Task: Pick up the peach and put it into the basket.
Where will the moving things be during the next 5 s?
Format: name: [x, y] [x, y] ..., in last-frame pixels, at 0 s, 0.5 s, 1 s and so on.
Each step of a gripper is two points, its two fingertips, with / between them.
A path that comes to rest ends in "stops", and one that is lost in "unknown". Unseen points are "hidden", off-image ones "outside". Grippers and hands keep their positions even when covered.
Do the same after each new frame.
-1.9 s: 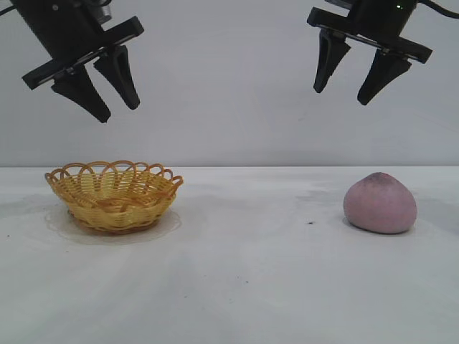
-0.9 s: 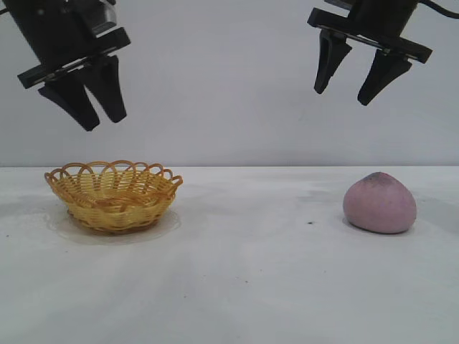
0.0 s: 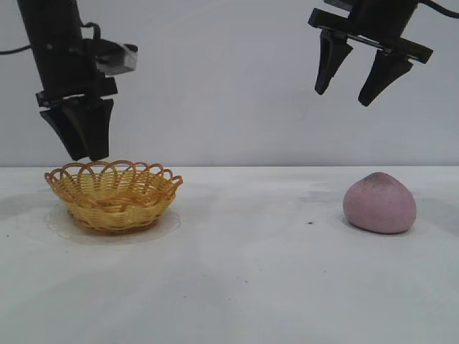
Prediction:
yellow wicker basket: [114, 197] [108, 187] [116, 194] [148, 146] [173, 112] [204, 155] [231, 172] [230, 185] [229, 194] [228, 199] [228, 199]
robot's left gripper: [87, 167]/[100, 167] [94, 186]/[106, 187] [97, 194]/[99, 194] [107, 143]/[107, 143] [112, 109]/[112, 109] [138, 161]/[138, 161] [167, 190]/[167, 190] [170, 202]/[170, 202] [163, 204]/[178, 195] [145, 205]/[182, 186] [87, 169]/[124, 165]

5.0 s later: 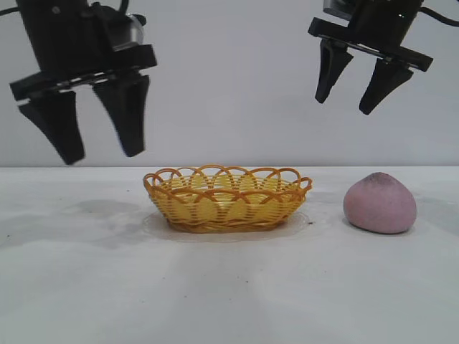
robot's left gripper: [87, 169]/[124, 165] outside/[19, 169] outside outside stops

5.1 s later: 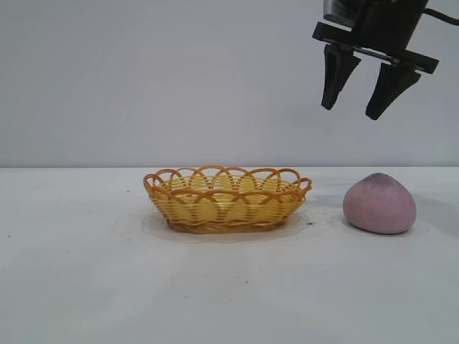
pink peach: [380, 204] [380, 204] [380, 204] [380, 204] [380, 204] [381, 202] [355, 156] [278, 118] [233, 171] [223, 190] [222, 191]
robot's right gripper: [330, 116]/[358, 124] [338, 121]/[367, 128] [355, 115]/[386, 124] [348, 149]/[384, 155] [361, 177]/[389, 180] [374, 207]/[387, 208] [360, 144]/[360, 144] [270, 110]/[270, 110] [232, 167]/[237, 169] [221, 166]/[246, 172] [257, 134]/[281, 136]

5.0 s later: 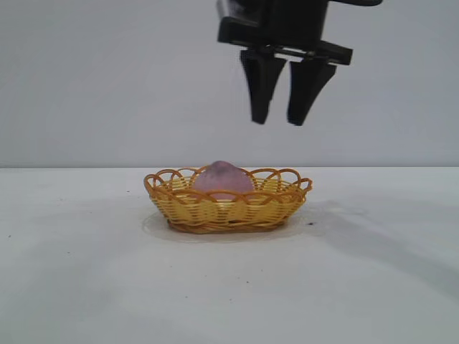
robot's right gripper: [263, 132]/[287, 134] [382, 129]/[407, 131] [439, 91]/outside outside outside stops

